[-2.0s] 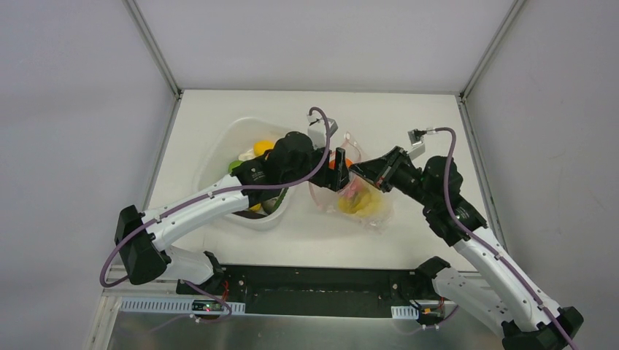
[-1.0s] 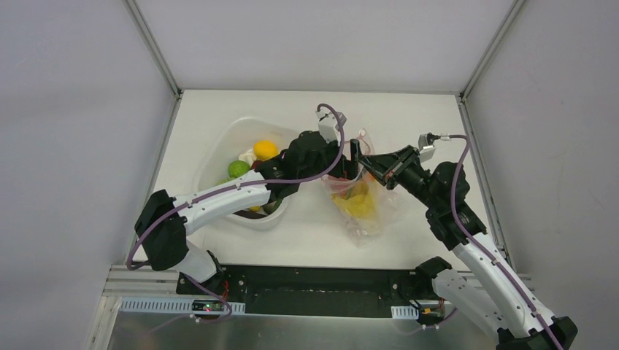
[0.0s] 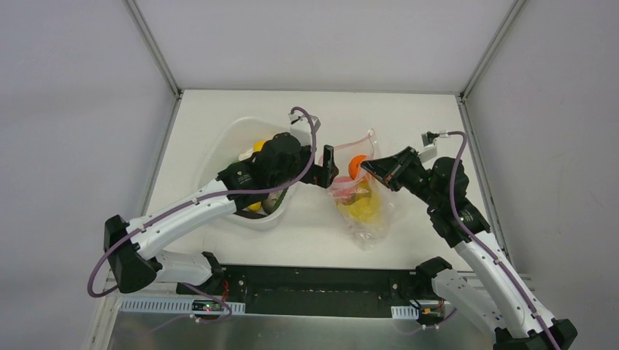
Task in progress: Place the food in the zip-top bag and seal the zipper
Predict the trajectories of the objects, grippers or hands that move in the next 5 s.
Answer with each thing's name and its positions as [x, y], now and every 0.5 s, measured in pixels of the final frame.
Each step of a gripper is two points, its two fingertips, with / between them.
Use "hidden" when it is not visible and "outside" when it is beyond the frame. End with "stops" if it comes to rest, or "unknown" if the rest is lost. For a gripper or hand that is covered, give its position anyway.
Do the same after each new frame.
clear zip-top bag: [358, 187] [349, 173] [345, 168] [350, 174] [355, 181] [348, 180] stops
orange: [359, 167] [351, 159] [349, 157] [353, 162] [357, 167] [347, 169] [345, 168] stops
pink peach: [343, 189] [335, 179] [334, 176] [340, 184] [346, 191] [339, 194] stops
yellow banana bunch: [361, 204] [338, 190] [327, 183] [346, 191] [364, 199] [357, 198] [354, 196] stops
robot's left gripper: [310, 159]/[337, 169] [331, 159]/[331, 159] [343, 160]/[343, 160] [339, 154]/[339, 154] [328, 170]/[328, 170] [315, 165]/[330, 167] [277, 158]/[306, 164] [229, 165]/[258, 160] [249, 156]/[274, 157] [255, 149]/[279, 142] [262, 153]/[277, 146]
robot's right gripper: [363, 162]/[363, 163] [363, 157]/[363, 157] [372, 162]/[372, 162] [375, 154]/[375, 154] [357, 155]/[357, 156] [356, 158]/[356, 158] [355, 161]/[355, 161] [352, 164]/[352, 164] stops

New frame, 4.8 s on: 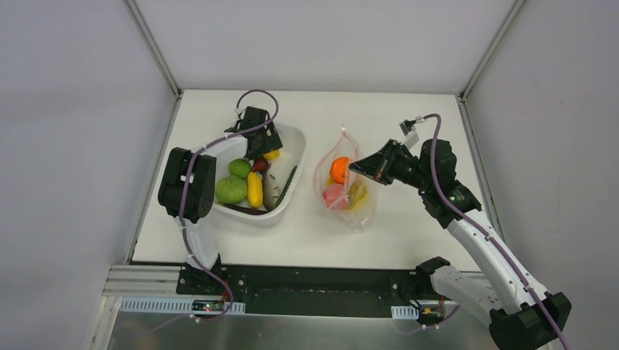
clear zip-top bag: [345, 181] [345, 181] [345, 182] [345, 180] [342, 178] [342, 180] [341, 181] [345, 181] [350, 181] [355, 181] [359, 180]
orange: [342, 170] [342, 170] [341, 171] [342, 169] [341, 167] [340, 172] [342, 172] [346, 167] [351, 164] [356, 164] [358, 163]
yellow lemon: [269, 152] [269, 154] [267, 142] [285, 140] [312, 140] [331, 151] [335, 154] [344, 164] [354, 172] [362, 179] [367, 178]
yellow banana bunch: [352, 195] [352, 195] [352, 195] [352, 194] [352, 195] [352, 197] [352, 197] [354, 196] [357, 194] [360, 192] [364, 191]
robot's left gripper: [258, 154]/[279, 146] [261, 156]/[276, 150] [260, 143]/[276, 137] [277, 141]/[294, 140] [309, 142]/[325, 149] [324, 154]/[340, 161] [330, 158]/[346, 166] [342, 166]/[362, 180] [351, 175]/[362, 183] stops
robot's right gripper: [351, 165]/[351, 165] [351, 166]/[351, 166] [352, 169]/[353, 169] [349, 160]/[349, 160] [350, 154]/[350, 154] [345, 156]/[345, 156] [345, 156]/[345, 156] [359, 154]/[359, 154] [361, 153]/[361, 153] [364, 153]/[364, 153] [369, 153]/[369, 153]

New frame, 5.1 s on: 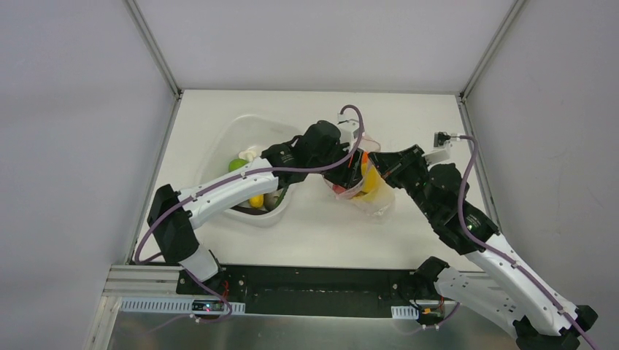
orange: [359, 162] [356, 166] [354, 169] [352, 172] [353, 172] [353, 172] [354, 172] [354, 173] [353, 174] stops
dark red plum: hidden hidden hidden hidden hidden [260, 169] [260, 169] hidden hidden [304, 156] [322, 171]
pink peach: [342, 186] [344, 190] [345, 194] [345, 197] [346, 197] [347, 198] stops
robot's left gripper: [353, 175]/[364, 182] [334, 162]/[351, 172] [289, 157]/[316, 165] [246, 170]/[274, 164] [248, 164]/[272, 156] [252, 171]/[270, 161] [254, 174]/[266, 166] [251, 163]/[262, 156] [252, 160]/[264, 153] [286, 152]/[297, 150] [330, 174]/[338, 179]
robot's right gripper: [371, 153]/[371, 153] [370, 152]/[370, 152] [365, 154]/[365, 154] [361, 155]/[362, 156] [360, 156]/[360, 156] [360, 156]/[360, 156] [361, 156]/[362, 156] [362, 156]/[362, 157] [360, 158]/[360, 158] [351, 161]/[351, 161] [351, 158]/[351, 158]

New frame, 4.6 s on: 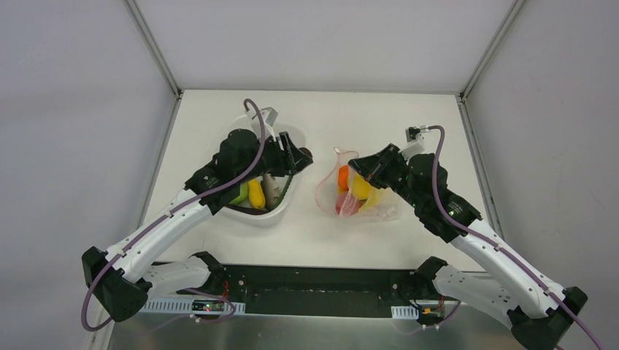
dark red plum: [304, 156] [328, 177] [341, 191] [336, 194] [332, 196] [332, 192] [333, 184] [337, 184] [340, 186] [344, 196] [346, 204]
pink peach: [347, 203] [347, 202] [346, 201] [346, 199] [346, 198] [340, 195] [328, 189] [328, 189] [330, 189] [342, 201] [351, 209]
yellow banana bunch: [366, 198] [365, 198] [364, 197] [363, 197] [363, 196] [357, 197] [346, 198] [345, 198] [346, 197] [360, 206] [366, 211]
robot's left gripper: [300, 158]/[311, 158] [334, 180]/[341, 185] [339, 190]/[350, 198] [324, 180]/[340, 192] [309, 184]/[325, 192] [323, 190]/[323, 190] [327, 162]/[327, 162] [334, 161]/[334, 161] [334, 162]/[334, 162] [321, 159]/[326, 161] [301, 157]/[326, 163]
robot's right gripper: [351, 161]/[351, 161] [352, 157]/[352, 158] [356, 156]/[357, 156] [360, 154]/[360, 154] [359, 154]/[360, 154] [357, 157]/[357, 157] [370, 162]/[371, 162] [375, 162]/[380, 163] [374, 162]/[375, 163] [375, 162]/[375, 162] [370, 163]/[370, 163]

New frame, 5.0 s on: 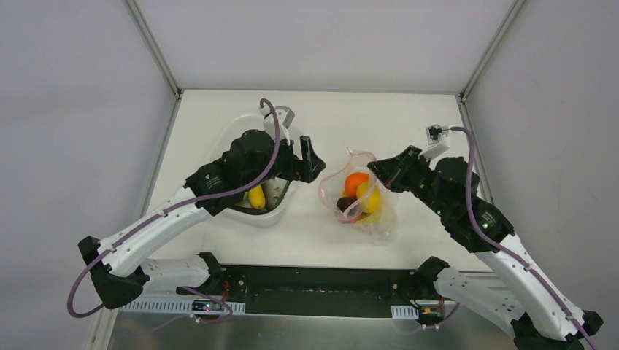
clear zip-top bag: [358, 195] [358, 195] [358, 195] [358, 195] [358, 195] [357, 194] [355, 193] [355, 194] [356, 194] [352, 193] [342, 188]
orange: [357, 185] [356, 185] [356, 185] [356, 185] [356, 185] [355, 184] [353, 184] [352, 184] [353, 184] [351, 185] [341, 181]
yellow lemon: [368, 196] [368, 196] [368, 196] [367, 196] [367, 196] [365, 196] [364, 195] [363, 195] [364, 196] [361, 195] [348, 194]
dark red plum: [346, 205] [346, 205] [346, 205] [346, 205] [346, 205] [344, 204] [343, 204] [341, 204] [340, 204] [337, 201] [323, 188]
green lime: hidden hidden hidden [240, 168] [242, 167] [246, 166] [247, 146] [289, 150] [334, 176] [349, 171] [350, 159]
pink peach: [352, 210] [352, 210] [352, 210] [352, 210] [352, 210] [351, 209] [349, 209] [349, 209] [348, 209] [343, 205] [327, 196]
yellow banana bunch: [367, 212] [367, 212] [367, 212] [367, 212] [367, 212] [365, 212] [365, 212] [365, 212] [365, 212] [361, 211] [344, 209]
robot's left gripper: [299, 157]/[325, 163] [260, 161]/[289, 161] [229, 167]/[258, 159] [225, 171]/[252, 162] [227, 164]/[252, 154] [238, 169]/[251, 164] [236, 149]/[253, 142] [286, 152]/[301, 152] [330, 176]/[341, 185] [344, 170]/[357, 179] [346, 158]/[361, 165]
robot's right gripper: [370, 163]/[370, 163] [369, 161]/[370, 161] [369, 161]/[369, 161] [369, 161]/[369, 161] [368, 161]/[369, 161] [366, 161]/[367, 161] [365, 161]/[366, 161] [362, 161]/[362, 161] [361, 161]/[361, 162] [363, 162]/[363, 162] [356, 161]/[356, 162]

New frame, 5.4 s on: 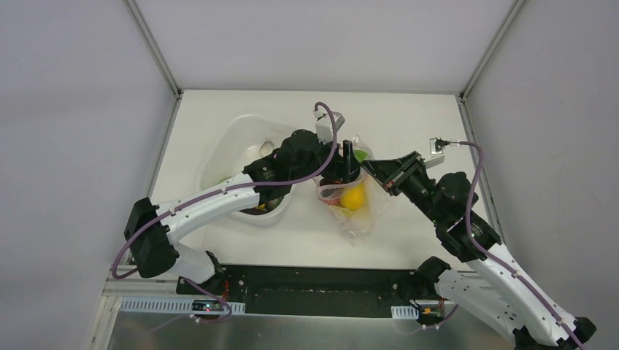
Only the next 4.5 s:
clear zip-top bag: [348, 189] [353, 191] [355, 190] [362, 190] stops
orange: [346, 181] [352, 182] [355, 181] [360, 180] stops
yellow lemon: [353, 196] [358, 196] [360, 194] stops
dark red plum: [329, 186] [334, 189] [336, 187] hidden [343, 187] [343, 187] [343, 188] [342, 189] [341, 188] [338, 186]
green lime: [357, 161] [363, 161] [365, 161] [374, 163] [371, 163] stops
pink peach: [333, 196] [338, 197] [340, 196] [345, 193] [349, 199] stops
yellow banana bunch: [350, 210] [355, 211] [357, 210] [365, 210] stops
robot's left gripper: [350, 162]/[365, 168] [351, 166]/[370, 174] [353, 167]/[364, 172] [367, 168]/[377, 174] [353, 167]/[369, 177] [306, 148]/[334, 160] [249, 152]/[275, 150] [259, 150]/[277, 150] [260, 151]/[275, 152] [264, 156]/[269, 156]

